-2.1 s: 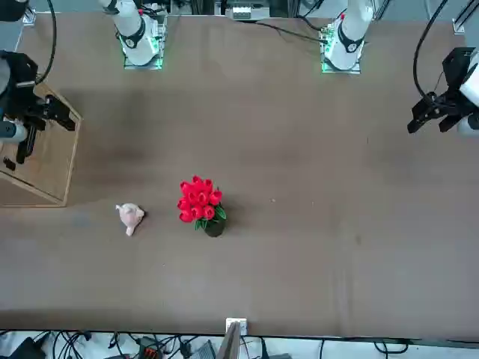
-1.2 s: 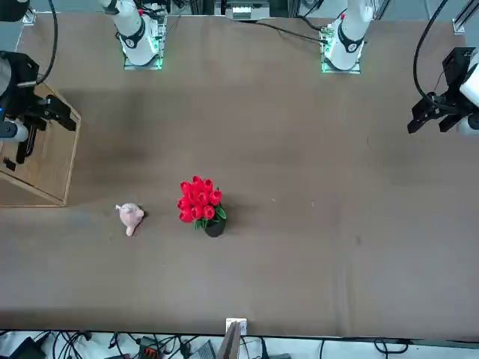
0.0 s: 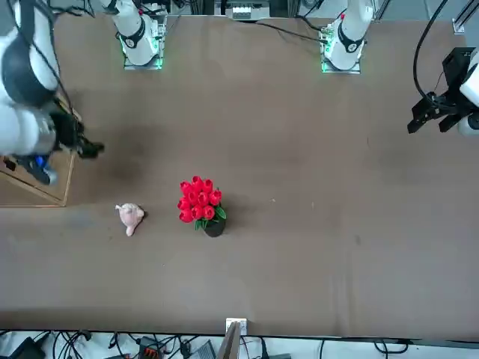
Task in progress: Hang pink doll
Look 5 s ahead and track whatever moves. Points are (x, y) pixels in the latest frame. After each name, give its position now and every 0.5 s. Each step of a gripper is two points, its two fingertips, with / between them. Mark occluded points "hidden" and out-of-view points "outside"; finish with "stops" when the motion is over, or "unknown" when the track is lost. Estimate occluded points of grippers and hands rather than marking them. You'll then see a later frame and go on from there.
pink plush doll: (130, 217) (130, 217) (130, 217) (130, 217) (130, 217) (130, 217) (129, 215) (127, 212) (98, 200) (62, 185) (48, 178)
left gripper: (102, 148)/(84, 154) (123, 192)/(110, 202) (135, 209)/(125, 221) (138, 211)/(129, 225) (137, 212)/(130, 226) (137, 212)/(132, 228) (134, 215)/(132, 227) (132, 212)/(130, 226) (103, 203)/(100, 215) (70, 179)/(65, 190) (57, 166)/(56, 176)

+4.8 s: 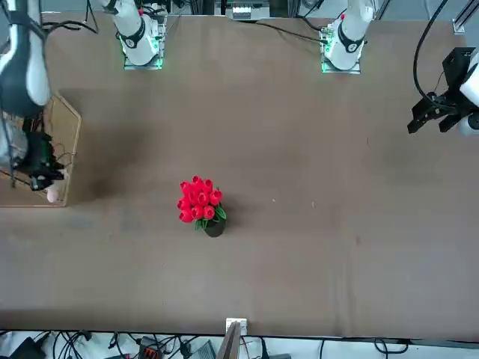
pink plush doll: (52, 179) (43, 176) (43, 175) (43, 173) (43, 171) (44, 169) (43, 168) (43, 167) (44, 167) (42, 174) (42, 177)
left gripper: (63, 168)/(61, 178) (52, 164)/(51, 174) (51, 162)/(51, 173) (51, 160)/(51, 171) (50, 158)/(50, 169) (52, 157)/(52, 168) (51, 155)/(51, 166) (51, 154)/(51, 165) (52, 154)/(52, 165) (49, 148)/(50, 172) (45, 144)/(51, 172)

